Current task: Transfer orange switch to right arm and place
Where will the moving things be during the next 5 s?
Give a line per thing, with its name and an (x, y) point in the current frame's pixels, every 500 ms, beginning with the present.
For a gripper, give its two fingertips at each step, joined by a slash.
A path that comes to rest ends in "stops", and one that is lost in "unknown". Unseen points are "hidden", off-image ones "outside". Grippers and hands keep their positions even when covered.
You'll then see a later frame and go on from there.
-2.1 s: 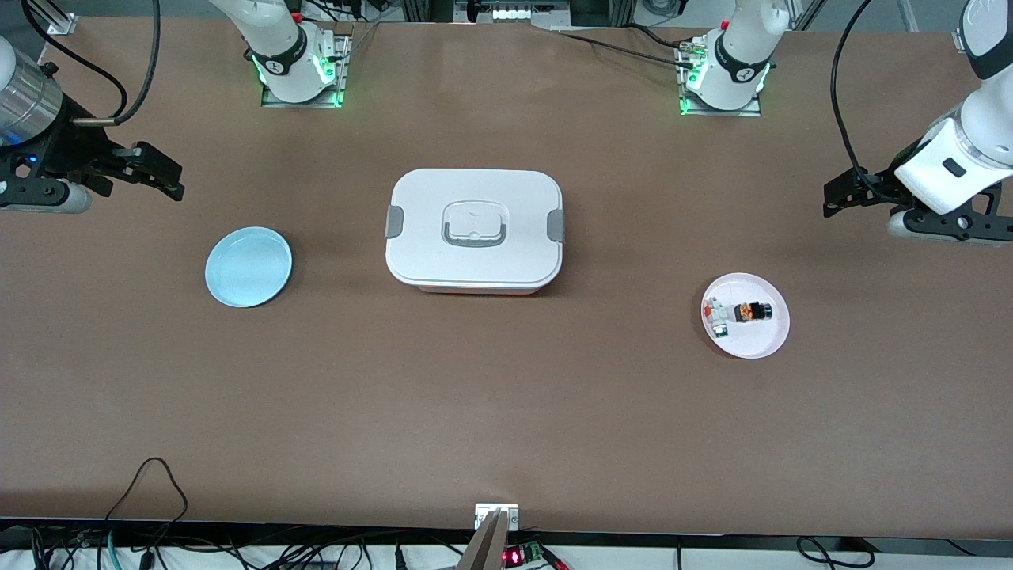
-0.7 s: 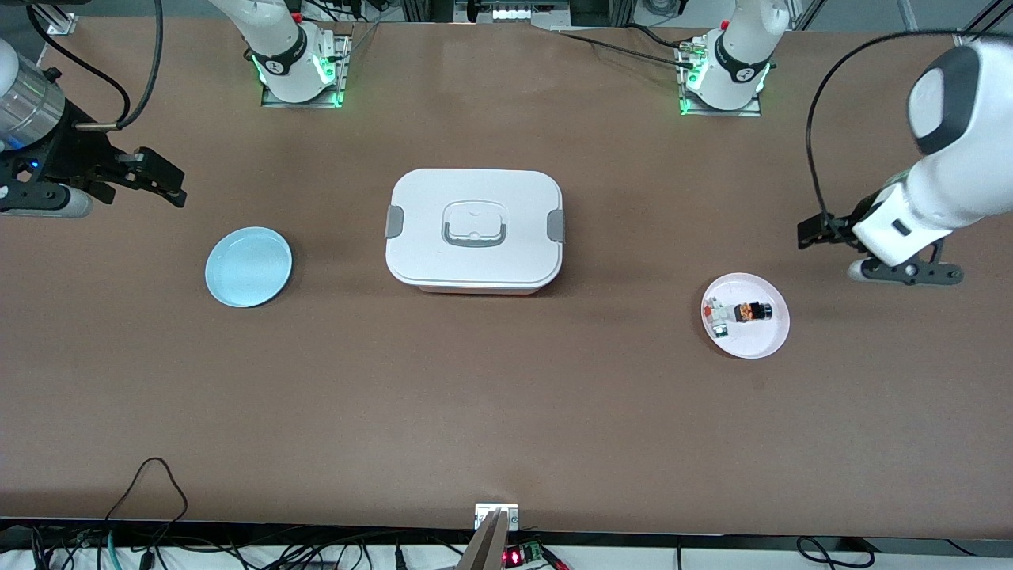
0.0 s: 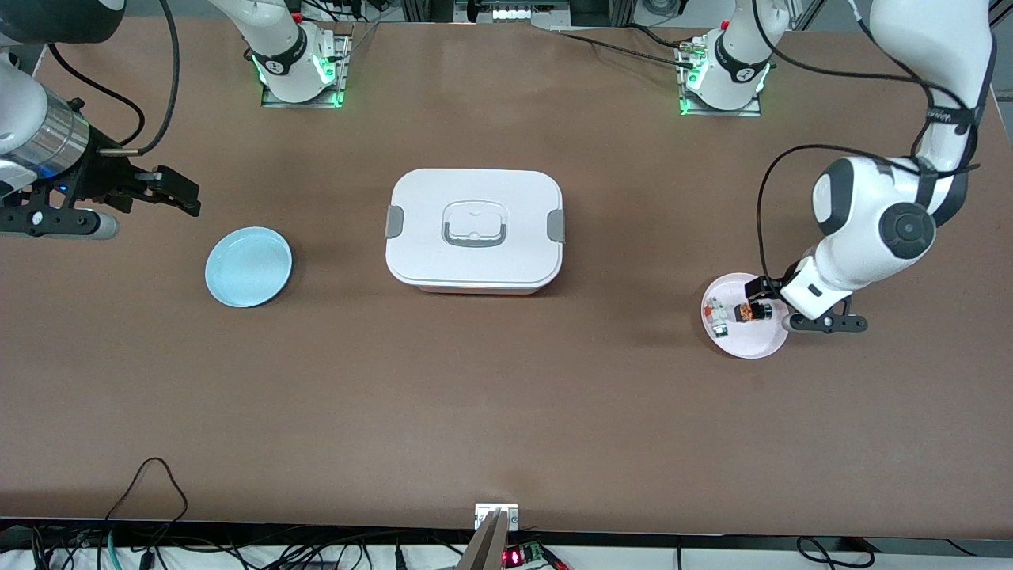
orange and black switch: (753, 312) (753, 312) (753, 312) (752, 310) (762, 301) (757, 296) (703, 289) (636, 276) (579, 271) (526, 272) (484, 272)
robot's left gripper: (750, 299)/(795, 300) (740, 307)/(782, 308) (734, 313)/(775, 314) (737, 314)/(767, 313) (748, 303)/(780, 305) (766, 301)/(796, 315) (685, 273)/(700, 302) (627, 252)/(630, 291) (545, 252)/(544, 296) (473, 246)/(478, 291) (473, 248)/(479, 293)
robot's right gripper: (132, 207)/(194, 210) (151, 220)/(211, 223) (167, 231)/(224, 234) (180, 240)/(235, 242) (223, 241)/(272, 240) (289, 233)/(324, 229) (336, 236)/(353, 234) (365, 244)/(370, 246) (411, 264)/(410, 271) (444, 273)/(442, 282) (473, 262)/(471, 273)

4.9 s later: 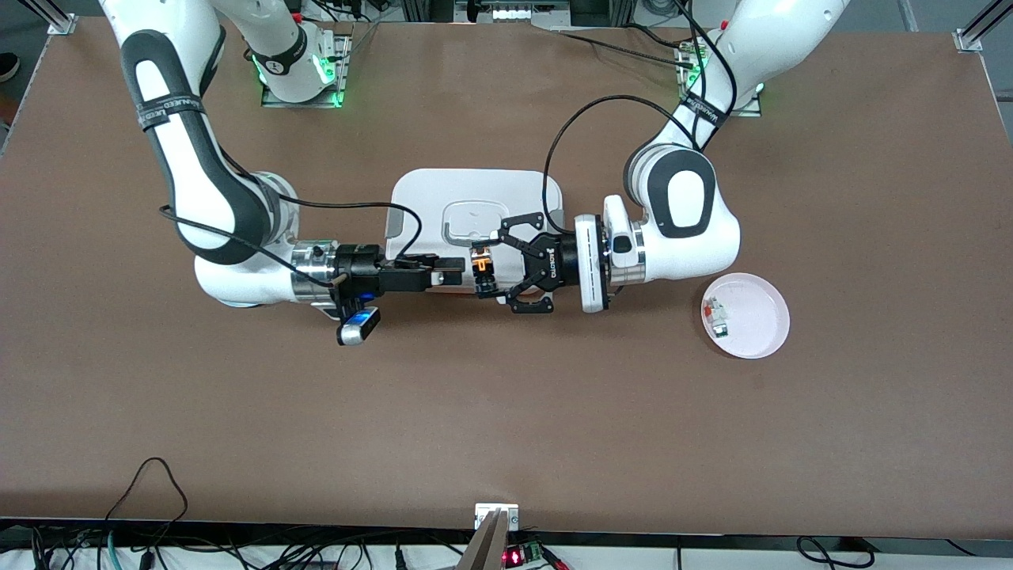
orange and black switch: (484, 272) (484, 272) (484, 272) (484, 272) (472, 274) (427, 262) (346, 249) (284, 248) (260, 258) (254, 266) (258, 269)
robot's left gripper: (473, 248)/(479, 293) (473, 248)/(479, 293) (474, 249)/(480, 294) (477, 244)/(484, 300) (512, 234)/(515, 293) (600, 238)/(612, 288) (705, 217)/(737, 257) (796, 210)/(856, 233) (828, 197)/(890, 209) (819, 194)/(881, 202) (816, 195)/(878, 203)
robot's right gripper: (464, 265)/(462, 275) (493, 253)/(493, 264) (497, 260)/(497, 265) (497, 260)/(496, 265) (489, 263)/(490, 267) (433, 259)/(443, 252) (332, 249)/(343, 233) (264, 253)/(270, 234) (241, 267)/(245, 250) (252, 280)/(255, 264) (247, 286)/(254, 258)

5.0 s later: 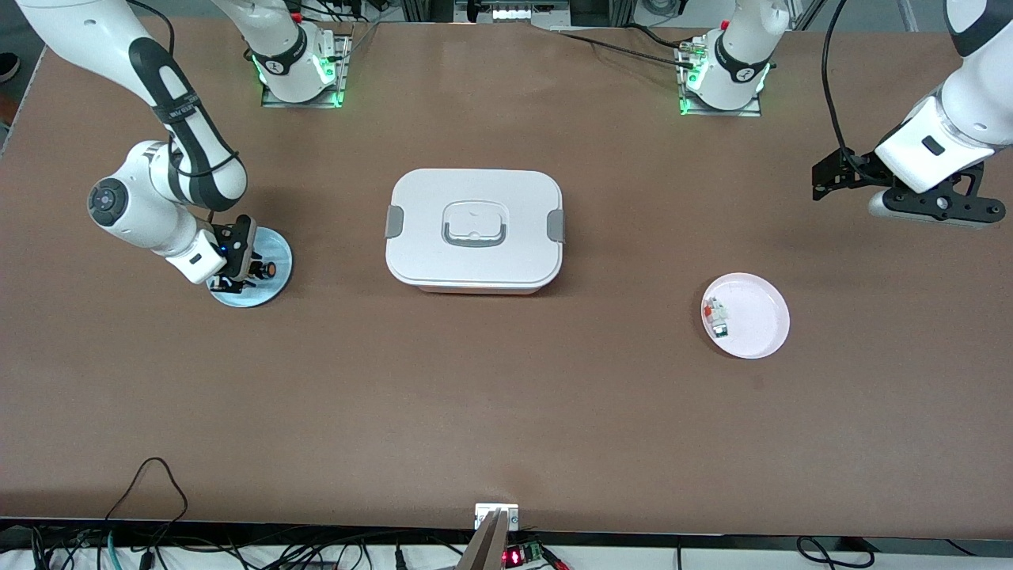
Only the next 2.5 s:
robot's right gripper: (249, 285)/(255, 260) (220, 282)/(242, 243) (203, 248)/(246, 220) (152, 205)/(209, 191) (103, 177)/(168, 169) (95, 162)/(161, 161)

